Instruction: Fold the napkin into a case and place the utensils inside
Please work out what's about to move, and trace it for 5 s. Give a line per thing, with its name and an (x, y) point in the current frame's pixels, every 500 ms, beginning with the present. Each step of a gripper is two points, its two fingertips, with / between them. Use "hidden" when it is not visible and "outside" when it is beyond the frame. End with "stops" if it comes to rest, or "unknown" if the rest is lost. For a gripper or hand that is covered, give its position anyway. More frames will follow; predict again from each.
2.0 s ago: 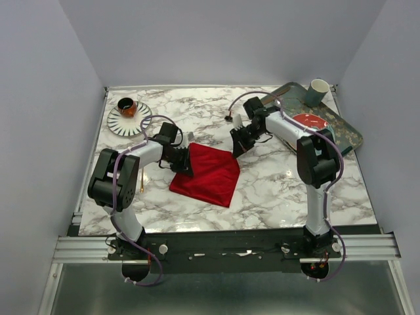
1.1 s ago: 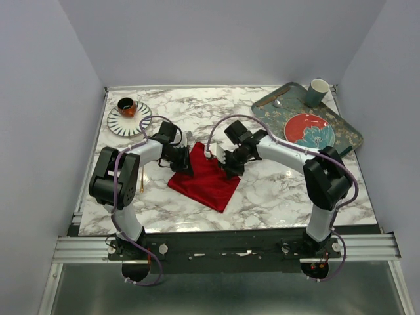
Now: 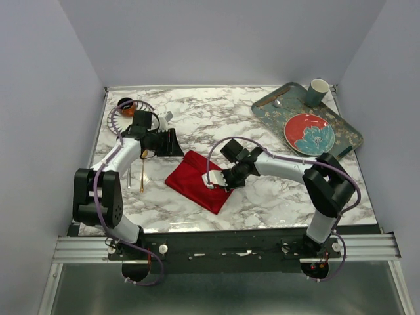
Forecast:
robot's left gripper: (176, 154)/(183, 154) (181, 153)/(189, 152) (188, 155)/(194, 154) (190, 155)/(193, 154) (189, 147)/(195, 146) (192, 152)/(197, 151) (192, 152)/(196, 152) (196, 154)/(196, 154) (194, 157)/(194, 157) (192, 162)/(192, 162) (190, 168)/(190, 168)
robot's right gripper: (229, 187)/(229, 187) (234, 185)/(234, 185) (235, 184)/(235, 184) (235, 182)/(235, 182) (235, 183)/(235, 183) (235, 183)/(235, 183) (236, 184)/(236, 184) (236, 184)/(236, 184) (235, 185)/(235, 185) (236, 190)/(236, 190) (237, 192)/(237, 192)

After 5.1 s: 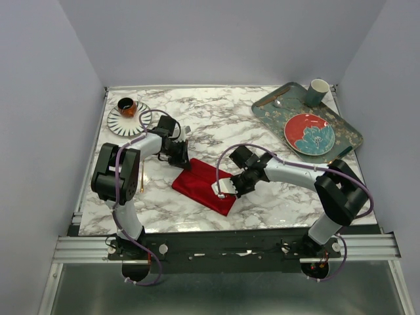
robot's left gripper: (190, 168)/(190, 168) (188, 168)/(188, 168) (186, 160)/(189, 159) (204, 157)/(205, 157) (202, 165)/(202, 165) (202, 165)/(202, 165) (202, 165)/(202, 165) (202, 166)/(202, 166) (204, 161)/(207, 161) (221, 169)/(223, 167) (200, 165)/(203, 162)
robot's right gripper: (237, 192)/(237, 192) (238, 183)/(238, 183) (238, 181)/(238, 181) (238, 180)/(238, 180) (238, 178)/(238, 178) (245, 181)/(240, 170) (233, 150)/(234, 148) (233, 171)/(234, 171) stops

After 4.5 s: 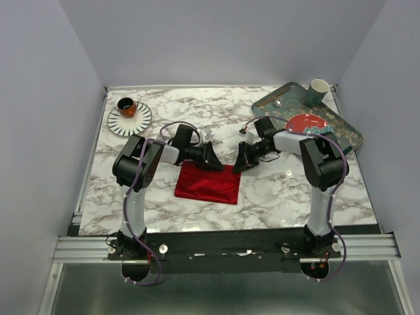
robot's left gripper: (220, 168)/(223, 167) (200, 165)/(203, 162) (212, 152)/(212, 152) (230, 163)/(230, 163) (231, 165)/(231, 165) (231, 165)/(231, 165) (231, 165)/(231, 165) (226, 166)/(228, 165) (205, 166)/(207, 165) (197, 160)/(202, 164) (205, 193)/(206, 202)
robot's right gripper: (234, 171)/(235, 172) (234, 171)/(235, 171) (235, 170)/(236, 170) (236, 170)/(236, 170) (235, 170)/(236, 170) (232, 161)/(234, 161) (232, 175)/(233, 176) stops

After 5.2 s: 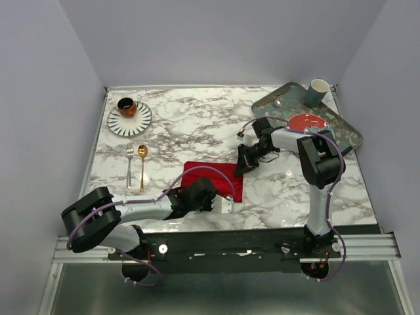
red cloth napkin: (212, 182) (214, 184) (214, 182) (214, 177) (214, 175) (214, 175) (213, 175) (214, 173) (215, 171) (215, 175) (214, 181)
robot's left gripper: (208, 194)/(207, 198) (211, 200)/(211, 200) (213, 189)/(213, 189) (213, 177)/(213, 177) (212, 174)/(212, 174) (212, 168)/(214, 171) (211, 174)/(211, 174) (211, 165)/(211, 165) (211, 168)/(211, 168) (210, 172)/(210, 172) (209, 180)/(209, 180)
robot's right gripper: (235, 175)/(236, 175) (235, 175)/(236, 175) (236, 175)/(236, 176) (236, 175)/(236, 175) (236, 175)/(236, 175) (236, 175)/(237, 175) (236, 175)/(237, 176) (236, 175)/(237, 176) (236, 175)/(237, 175) (240, 162)/(243, 161) (238, 166)/(245, 163)

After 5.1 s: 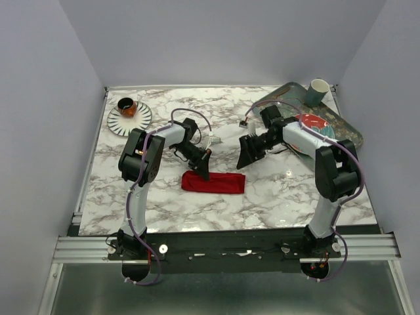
robot's left gripper: (209, 180)/(209, 180) (209, 180)/(209, 180) (207, 178)/(209, 179) (202, 163)/(206, 167) (205, 169)/(208, 173) (207, 173)/(209, 176) (208, 176)/(208, 176) (208, 170)/(208, 170) (207, 171)/(207, 171) (209, 172)/(209, 172) (208, 176)/(208, 176)
robot's right gripper: (237, 168)/(243, 165) (229, 179)/(234, 176) (234, 179)/(234, 179) (235, 180)/(235, 180) (236, 174)/(236, 174) stops

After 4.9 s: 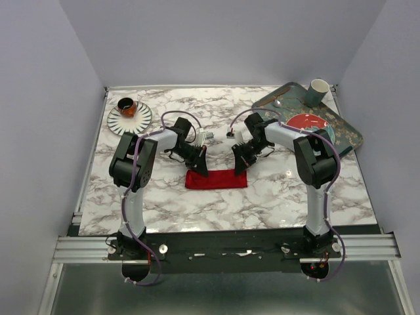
robot's left gripper: (208, 176)/(208, 176) (209, 176)/(209, 176) (210, 177)/(210, 177) (196, 161)/(200, 162) (215, 185)/(217, 186) (208, 185)/(210, 184) (208, 186)/(208, 186) (207, 186)/(207, 186) (206, 185)/(206, 184) (204, 186)/(205, 186) (202, 189)/(202, 189)
robot's right gripper: (236, 175)/(236, 175) (234, 167)/(240, 163) (230, 177)/(234, 177) (232, 183)/(235, 183) (232, 183)/(234, 183) (233, 183)/(235, 183) (218, 183)/(224, 183) (218, 190)/(224, 193) (223, 188)/(228, 191) (227, 178)/(229, 179) (228, 183)/(230, 185)

